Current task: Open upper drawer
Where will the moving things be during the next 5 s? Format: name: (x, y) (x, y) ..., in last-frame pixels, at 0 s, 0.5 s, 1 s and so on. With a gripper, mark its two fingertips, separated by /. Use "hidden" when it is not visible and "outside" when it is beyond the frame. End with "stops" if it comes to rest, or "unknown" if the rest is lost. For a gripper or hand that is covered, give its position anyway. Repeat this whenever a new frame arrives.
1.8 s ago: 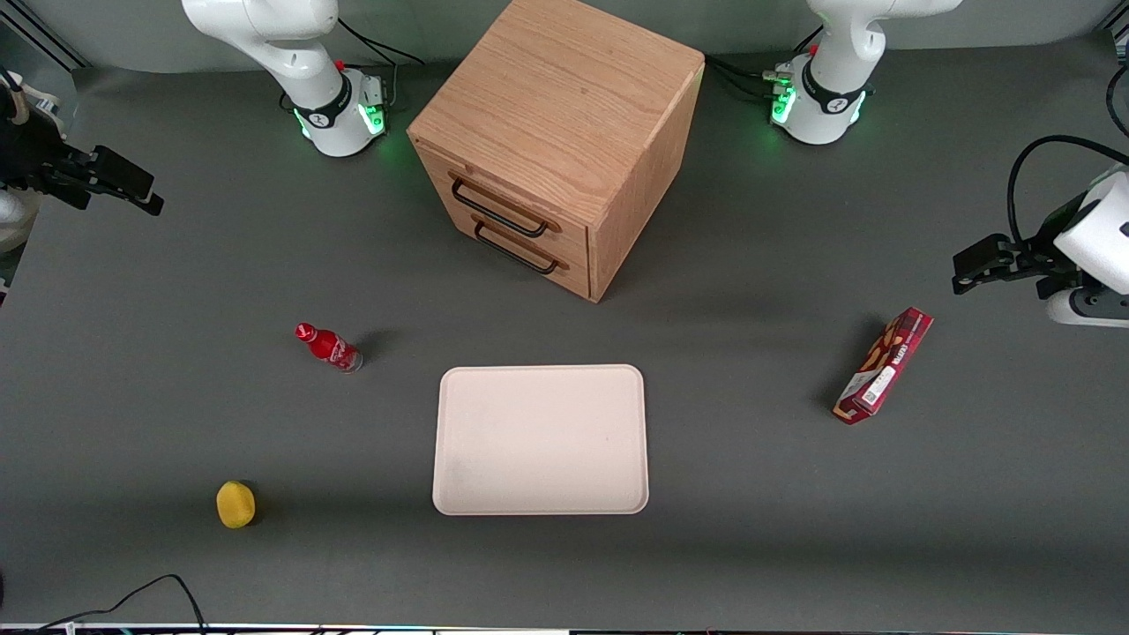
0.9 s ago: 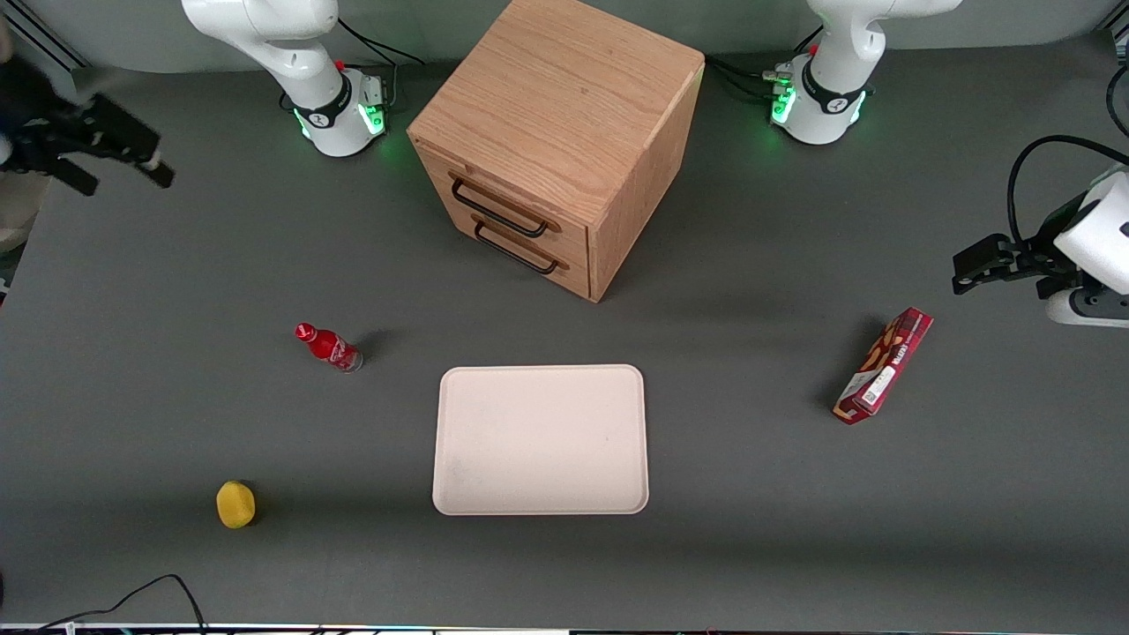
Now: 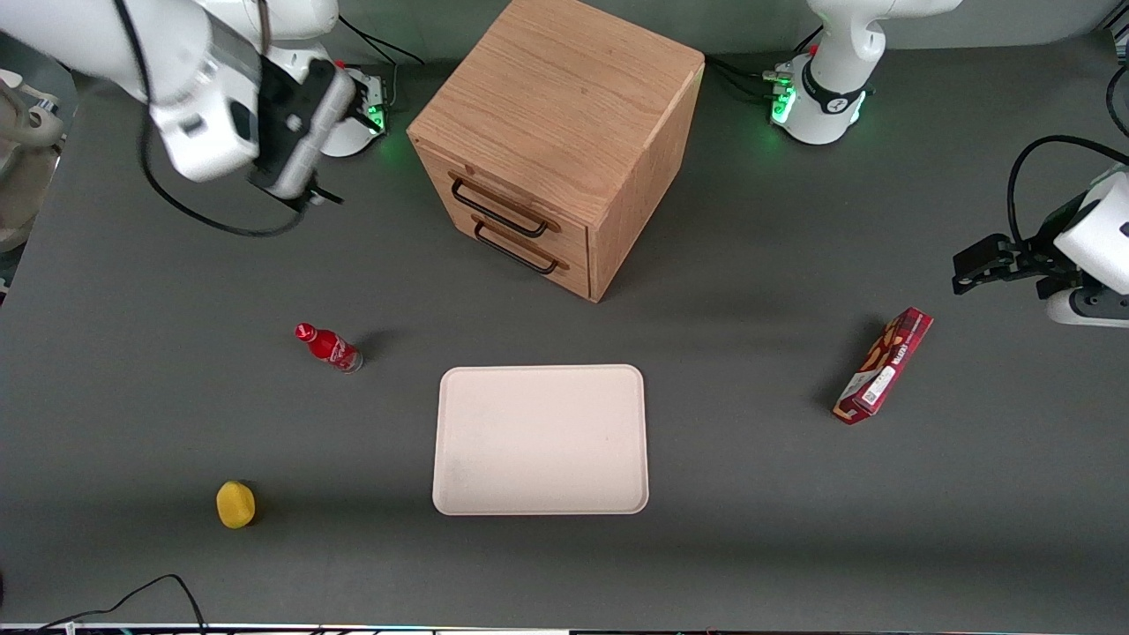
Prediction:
wooden upper drawer with black handle: (547, 141) (547, 141) (547, 141) (547, 141) (547, 141) (547, 141) (547, 141) (547, 141) (544, 145) (536, 157) (524, 176)
gripper: (341, 197)/(376, 132) (412, 233)/(430, 171) (445, 239)/(468, 186) (460, 241)/(486, 192) (467, 242)/(493, 194) (468, 244)/(494, 197) (469, 248)/(495, 202) (469, 251)/(496, 205) (467, 255)/(494, 210) (456, 271)/(483, 227) (446, 296)/(474, 252)

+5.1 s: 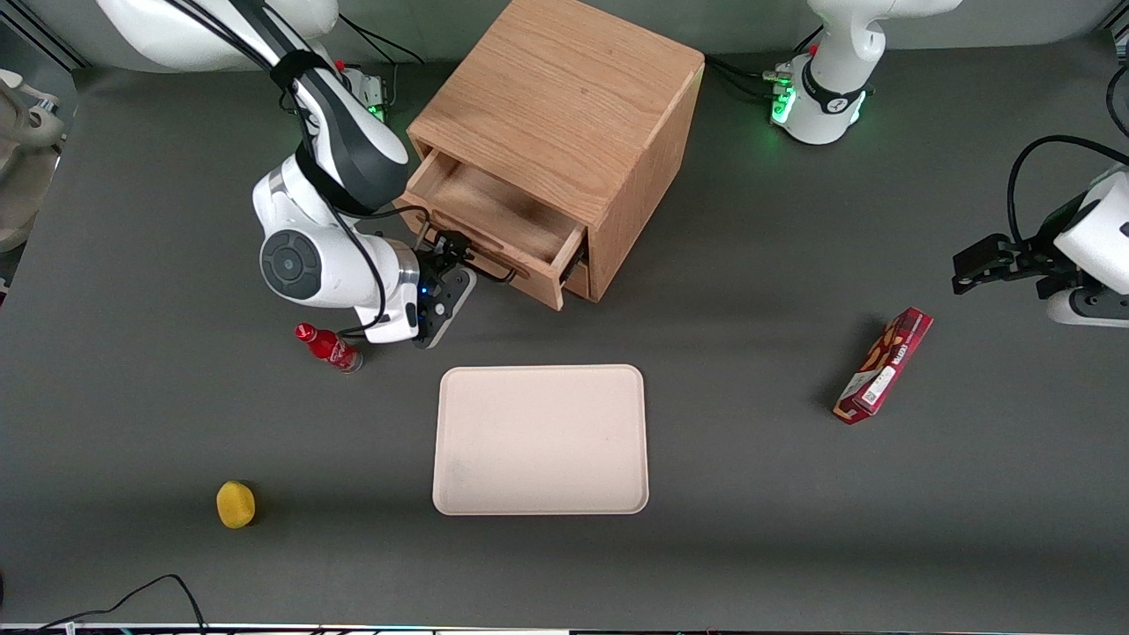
wooden upper drawer with black handle: (520, 182) (512, 194) (503, 206) (495, 219) (488, 230) (486, 234) stops
gripper: (441, 301)/(470, 257) (428, 314)/(457, 269) (420, 325)/(449, 280) (398, 337)/(427, 292) (387, 347)/(416, 302) (377, 350)/(405, 304) (362, 354)/(389, 306) (330, 327)/(369, 275) (260, 176)/(331, 158) (126, 179)/(190, 203) (154, 206)/(218, 213)

